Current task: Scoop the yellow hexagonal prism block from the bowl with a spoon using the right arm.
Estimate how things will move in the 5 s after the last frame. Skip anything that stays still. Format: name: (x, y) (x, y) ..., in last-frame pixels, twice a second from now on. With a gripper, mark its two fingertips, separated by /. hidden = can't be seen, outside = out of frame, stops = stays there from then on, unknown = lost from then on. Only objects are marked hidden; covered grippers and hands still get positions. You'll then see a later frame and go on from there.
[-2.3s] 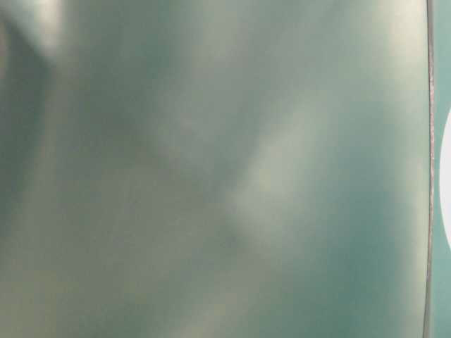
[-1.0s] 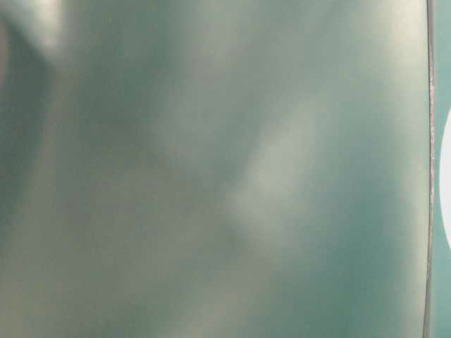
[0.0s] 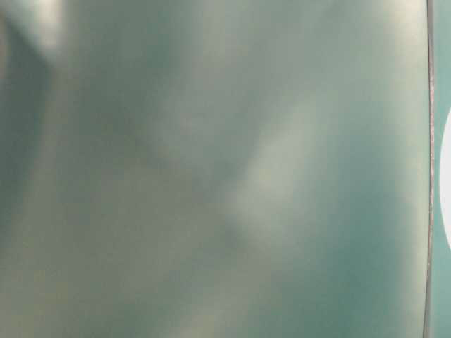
red plastic spoon: hidden hidden hidden hidden hidden (447, 62) (444, 68) (440, 75) (436, 83) (441, 83) (445, 82)
robot's right gripper: outside outside outside outside outside outside (368, 20)/(367, 37) (375, 59)/(376, 66) (392, 68)/(395, 69) (401, 84)/(401, 82) (427, 85)/(423, 82)

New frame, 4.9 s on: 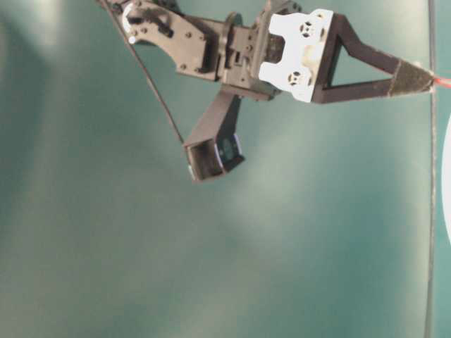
red plastic spoon: (445, 82) hidden hidden hidden (449, 169) (448, 170) (447, 172) (421, 185) (359, 186) (297, 167) (289, 164)
yellow hexagonal prism block: hidden hidden hidden hidden hidden hidden hidden hidden (358, 223) (293, 200) (285, 197)
robot's right gripper: (425, 83)/(421, 81) (449, 99)/(442, 94) outside/(449, 123) (448, 164)/(441, 153) (434, 184)/(429, 172) (428, 194)/(424, 181) (428, 183)/(423, 171) (409, 173)/(406, 163) (320, 152)/(326, 146) (258, 122)/(271, 119) (252, 117)/(264, 116)

